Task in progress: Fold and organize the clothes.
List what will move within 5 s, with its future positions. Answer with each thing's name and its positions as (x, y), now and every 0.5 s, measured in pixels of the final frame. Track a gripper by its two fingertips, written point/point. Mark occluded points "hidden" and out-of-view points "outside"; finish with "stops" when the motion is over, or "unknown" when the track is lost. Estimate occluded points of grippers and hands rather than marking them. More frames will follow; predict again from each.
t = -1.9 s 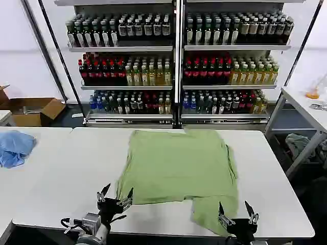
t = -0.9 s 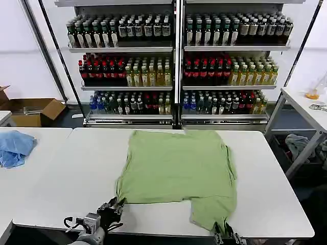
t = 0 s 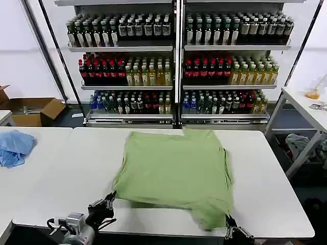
light green polo shirt: (176, 172) (176, 165) (176, 162) (175, 159) (175, 159) (175, 159) (174, 159) (173, 161) (176, 170) (176, 179) (174, 182)
robot's left gripper: (114, 190)/(114, 190) (113, 179)/(113, 180) (118, 173)/(119, 173) (115, 168)/(130, 171) (112, 169)/(128, 171) (113, 173)/(128, 175) (120, 175)/(120, 175) (121, 178)/(121, 178) (121, 188)/(121, 188) (103, 196)/(121, 198) (95, 184)/(114, 187)
robot's right gripper: (229, 210)/(229, 210) (233, 187)/(233, 187) (232, 166)/(232, 166) (218, 166)/(235, 161) (219, 172)/(237, 168) (223, 184)/(237, 183) (220, 184)/(220, 184) (222, 188)/(222, 188) (233, 200)/(233, 200) (231, 203)/(252, 200) (232, 182)/(252, 179)

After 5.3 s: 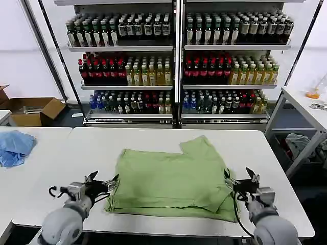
light green polo shirt: (174, 183) (174, 183) (174, 183) (174, 183) (174, 183) (174, 184) (174, 184) (173, 187) (173, 194) stops
robot's left gripper: (101, 170)/(118, 172) (115, 152)/(130, 154) (120, 146)/(135, 148) (126, 149)/(128, 150) (128, 153)/(129, 153) (128, 152)/(128, 152) (125, 148)/(126, 148) (122, 153)/(122, 153) (120, 171)/(120, 171) (110, 172)/(127, 175) (106, 180)/(124, 181)
robot's right gripper: (221, 165)/(239, 163) (207, 147)/(223, 146) (200, 141)/(214, 140) (204, 143)/(204, 143) (203, 146)/(203, 146) (205, 142)/(205, 142) (209, 140)/(209, 140) (215, 149)/(215, 149) (223, 174)/(223, 174) (216, 182)/(234, 183) (221, 185)/(240, 186)

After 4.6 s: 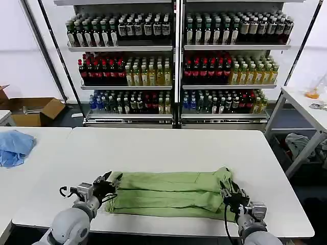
light green polo shirt: (173, 195) (173, 195) (173, 195) (172, 195) (169, 194) (150, 189) (142, 185) (154, 186) stops
robot's left gripper: (109, 171)/(125, 174) (107, 182)/(125, 183) (118, 183)/(122, 183) (120, 187)/(120, 187) (115, 186)/(115, 186) (79, 168)/(79, 168) (99, 156)/(100, 155) (142, 162)/(143, 161) (157, 172)/(169, 165) (133, 169)/(147, 164) (114, 174)/(129, 171)
robot's right gripper: (217, 182)/(235, 183) (221, 185)/(240, 186) (222, 187)/(241, 188) (224, 187)/(243, 188) (226, 186)/(245, 187) (227, 182)/(246, 184) (228, 181)/(247, 182) (227, 179)/(247, 180) (226, 179)/(245, 180) stops

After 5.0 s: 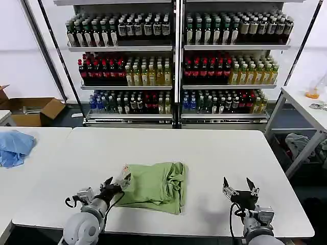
light green polo shirt: (154, 187) (154, 187) (135, 181) (115, 175) (96, 168) (91, 163) (127, 168) (153, 168) (159, 168) stops
robot's left gripper: (114, 174)/(129, 171) (127, 178)/(128, 178) (130, 177)/(130, 177) (129, 173)/(129, 172) (80, 154)/(81, 154) (86, 145)/(86, 145) (146, 162)/(147, 162) (174, 155)/(191, 159) (168, 144)/(185, 147) (122, 146)/(140, 146) (106, 153)/(125, 152)
robot's right gripper: (225, 178)/(244, 179) (224, 178)/(243, 178) (225, 178)/(244, 178) (227, 178)/(247, 179) (226, 174)/(245, 175) (228, 174)/(248, 175) (229, 173)/(249, 174) (230, 172)/(249, 173) (216, 170)/(234, 171) (189, 163)/(205, 165) (188, 157)/(188, 157)

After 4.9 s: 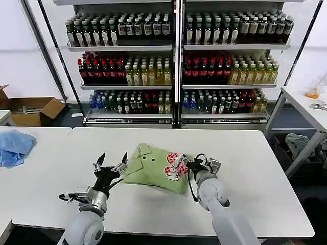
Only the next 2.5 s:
light green polo shirt: (159, 168) (167, 165) (175, 161) (179, 159) stops
robot's left gripper: (109, 152)/(127, 151) (101, 156)/(120, 155) (102, 158)/(120, 157) (103, 157)/(122, 157) (106, 155)/(124, 155) (106, 157)/(125, 157)
robot's right gripper: (189, 157)/(189, 157) (187, 156)/(187, 156) (195, 142)/(195, 142) (197, 133)/(212, 129) (216, 146)/(234, 145) (225, 166)/(245, 165)

